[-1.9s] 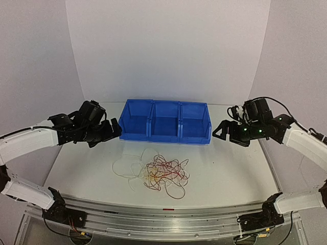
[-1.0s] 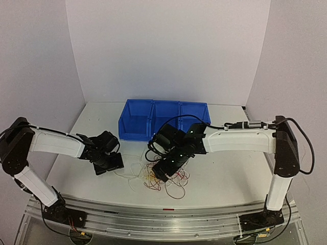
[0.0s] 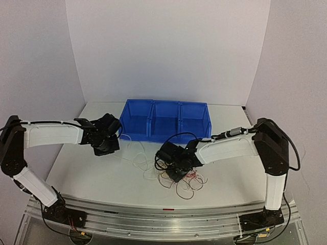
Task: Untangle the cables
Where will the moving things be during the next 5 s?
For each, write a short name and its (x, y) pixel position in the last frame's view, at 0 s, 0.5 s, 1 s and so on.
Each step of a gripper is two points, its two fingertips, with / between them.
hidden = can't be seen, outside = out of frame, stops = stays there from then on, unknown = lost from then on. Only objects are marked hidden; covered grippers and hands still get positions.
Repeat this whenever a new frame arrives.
yellow cable: (141, 159) (135, 138) (82, 130) (89, 104) (117, 86) (125, 78) (127, 70) (129, 59) (134, 63) (139, 77) (141, 93)
white cable: (156, 167) (173, 162) (191, 167) (196, 169) stops
red cable: (182, 175) (196, 168) (212, 174) (218, 177) stops
tangle of red, yellow and white cables: (181, 178) (194, 172) (210, 178) (216, 181) stops
robot's left gripper: (111, 149)/(111, 148) (86, 116)/(86, 116) (50, 95)/(50, 95) (66, 80)/(66, 80) (100, 49)/(100, 48) (114, 46)/(115, 46) (110, 38)/(110, 37) (117, 29)/(117, 29) (118, 23)/(118, 23) (122, 39)/(122, 39) (127, 65)/(127, 65)
robot's right gripper: (177, 171)/(177, 171) (194, 159)/(194, 159) (213, 176)/(217, 175) (214, 176)/(223, 172) (201, 157)/(218, 150) (201, 154)/(218, 146) (203, 152)/(221, 144) (203, 153)/(221, 144) (204, 154)/(222, 145) (206, 156)/(224, 147) (206, 157)/(224, 148)

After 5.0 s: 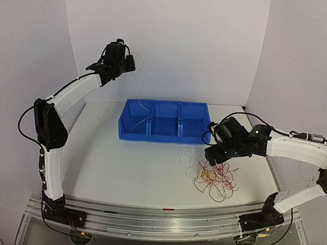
yellow cable: (142, 92) (141, 104) (140, 115) (139, 123) (139, 124) (139, 125) hidden hidden (139, 126) stops
white cable: (196, 169) (196, 169) (196, 169) (196, 169) (196, 169) (196, 169) (196, 169) (195, 170) (193, 171) (186, 157) (175, 142)
red cable: (218, 175) (218, 175) (218, 175) (218, 175) (218, 175) (218, 175) (217, 176) (217, 179) (215, 180) (222, 178) (232, 176)
tangle of red, yellow and white cables: (216, 180) (216, 180) (216, 180) (216, 180) (216, 180) (216, 180) (216, 181) (215, 182) (214, 184) (221, 181) (230, 179)
robot's left gripper: (127, 62)/(127, 62) (125, 89)/(126, 89) (134, 110)/(134, 110) (134, 112)/(142, 111) (131, 103)/(149, 101) (133, 102)/(151, 99) (141, 117)/(162, 116) (158, 151)/(176, 151) (168, 161)/(182, 160) (178, 159)/(178, 159) (129, 110)/(130, 109)
robot's right gripper: (206, 157)/(224, 148) (207, 159)/(225, 151) (207, 160)/(226, 152) (208, 160)/(226, 153) (209, 160)/(227, 152) (209, 159)/(227, 151) (207, 173)/(226, 166) (205, 178)/(214, 174) (205, 180)/(206, 180) (207, 178)/(207, 178) (230, 169)/(231, 169)

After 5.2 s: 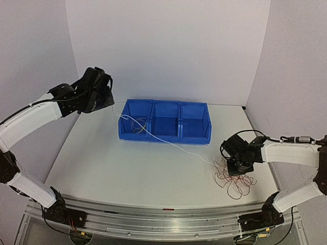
white cable: (168, 141) (143, 132) (79, 129) (85, 119) (97, 110) (122, 109) (156, 111) (182, 117) (176, 136) (158, 133) (166, 137)
red cable: (235, 176) (238, 178) (241, 179) (238, 180) stops
tangle of red, yellow and white cables: (234, 179) (237, 181) (240, 181) (237, 182) stops
robot's left gripper: (105, 99)/(105, 98) (65, 84)/(65, 84) (53, 73)/(53, 73) (73, 74)/(74, 73) (96, 55)/(97, 55) (136, 57)/(136, 57) (185, 66)/(185, 66) (195, 63)/(195, 63) (182, 65)/(182, 65) (125, 80)/(127, 79) (117, 137)/(137, 129)
robot's right gripper: (235, 170)/(236, 170) (241, 172)/(242, 172) (246, 173)/(247, 173) (234, 177)/(238, 177) (222, 174)/(237, 175) (221, 157)/(237, 156) (178, 156)/(189, 146) (150, 146)/(161, 137) (145, 132)/(145, 132) (163, 142)/(163, 142) (164, 97)/(164, 97)

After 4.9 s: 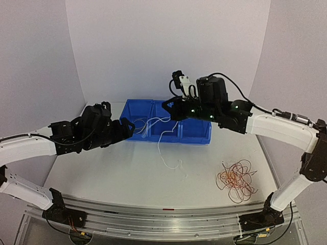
white cable: (164, 139) (174, 126) (160, 115) (161, 112) (163, 112) (165, 122) (163, 127) stops
robot's left gripper: (117, 134)/(133, 126) (116, 144)/(134, 137) (109, 153)/(128, 146) (104, 154)/(124, 146) (105, 152)/(125, 144) (105, 151)/(125, 144) (106, 153)/(126, 146) (108, 153)/(128, 146) (110, 154)/(130, 147) (113, 151)/(133, 145) (118, 153)/(139, 148)
robot's right gripper: (163, 105)/(163, 105) (172, 83)/(172, 83) (163, 69)/(163, 69) (164, 70)/(164, 70) (166, 69)/(166, 69) (166, 93)/(166, 93) (163, 108)/(168, 106) (163, 111)/(172, 107) (168, 110)/(178, 104) (182, 118)/(196, 111) (233, 153)/(250, 150)

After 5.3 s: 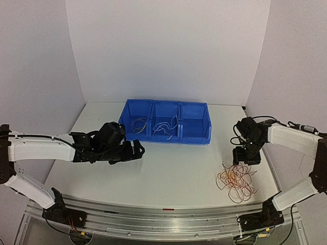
red cable: (237, 178) (226, 176) (199, 168) (182, 163) (174, 163) (158, 163) (159, 164) (159, 166) (160, 165) (160, 162) (187, 148)
tangle of red, yellow and white cables: (236, 181) (225, 180) (198, 173) (180, 169) (171, 168) (155, 166) (154, 167) (155, 168) (152, 168) (146, 168) (137, 166)
robot's left gripper: (124, 155)/(144, 151) (141, 158)/(158, 155) (158, 167)/(173, 168) (164, 171)/(178, 172) (160, 169)/(160, 169) (136, 162)/(137, 162) (143, 161)/(144, 161) (145, 163)/(146, 163) (145, 163)/(146, 163) (133, 165)/(133, 165) (97, 157)/(98, 157)
robot's right gripper: (234, 164)/(247, 164) (224, 170)/(224, 170) (180, 156)/(180, 156) (177, 151)/(177, 151) (185, 155)/(186, 155) (203, 164)/(203, 164) (169, 165)/(173, 164) (161, 165)/(164, 162) (164, 164)/(168, 160) (178, 154)/(178, 154) (259, 130)/(259, 130)

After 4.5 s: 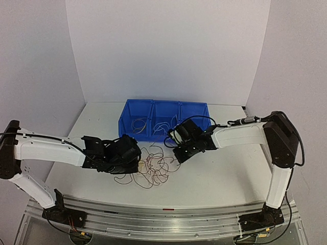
red cable: (160, 162) (187, 148) (214, 135) (227, 118) (209, 101) (204, 101) (198, 108) (196, 117) (194, 126) stops
tangle of red, yellow and white cables: (146, 168) (137, 166) (128, 165) (121, 163) (123, 163) (123, 164) (124, 164) (124, 164) (125, 164) (126, 165) (129, 166)
robot's left gripper: (133, 165)/(133, 165) (97, 157)/(98, 157) (86, 157)/(86, 157) (105, 153)/(105, 153) (107, 154)/(108, 154) (108, 154)/(108, 154) (108, 156)/(109, 155) (110, 156)/(110, 155) (111, 156)/(111, 156) (112, 157)/(112, 156) (116, 157)/(117, 157)
robot's right gripper: (178, 154)/(178, 154) (259, 130)/(259, 130) (270, 121)/(270, 121) (242, 91)/(242, 91) (218, 77)/(218, 77) (211, 75)/(211, 75) (206, 91)/(206, 91) (197, 110)/(197, 110) (193, 118)/(194, 118) (192, 114)/(201, 112) (185, 112)/(196, 109)

